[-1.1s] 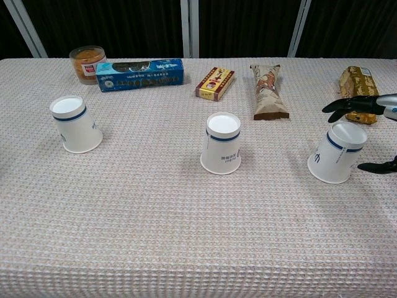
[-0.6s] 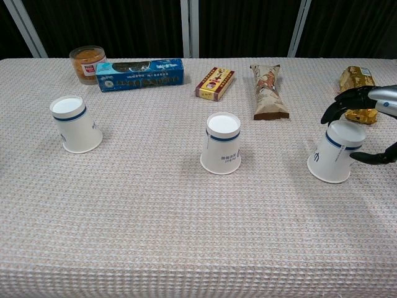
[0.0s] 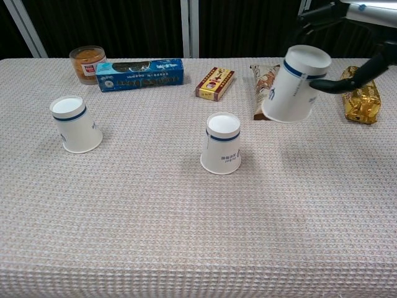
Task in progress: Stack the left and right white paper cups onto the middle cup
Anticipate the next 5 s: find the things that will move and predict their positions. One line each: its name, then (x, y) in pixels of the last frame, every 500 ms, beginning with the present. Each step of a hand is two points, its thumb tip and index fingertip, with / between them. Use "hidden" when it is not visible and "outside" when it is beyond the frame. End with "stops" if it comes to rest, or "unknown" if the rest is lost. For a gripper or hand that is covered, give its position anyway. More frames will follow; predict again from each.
white paper cup with blue stripe: (295, 84) (238, 92) (225, 115) (222, 134) (222, 138) stops
white paper cup with blue stripe: (76, 125) (76, 125) (76, 125) (76, 125) (76, 125) (77, 124) (88, 103) (134, 74) (199, 83) (218, 97) (218, 115)
left robot hand: outside outside outside outside outside (59, 127)/(84, 91) (77, 108)/(95, 79) (123, 80)/(144, 45) (193, 88)/(212, 52) (215, 102)/(232, 67) (215, 121)/(235, 87)
right robot hand: (310, 84)/(289, 48) (247, 90)/(223, 61) (233, 114)/(206, 89) (256, 123)/(222, 82) (293, 112)/(249, 44) outside outside outside outside outside outside

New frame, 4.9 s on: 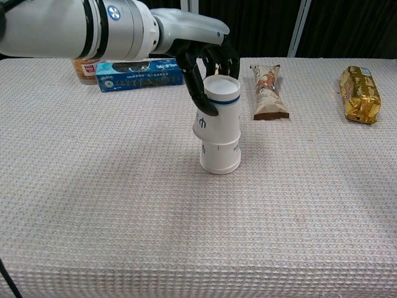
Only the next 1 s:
white paper cup with blue stripe: (218, 110) (218, 138) (218, 138)
left robot hand: (217, 114)/(236, 81) (206, 148)/(233, 112) (117, 71)/(140, 20)

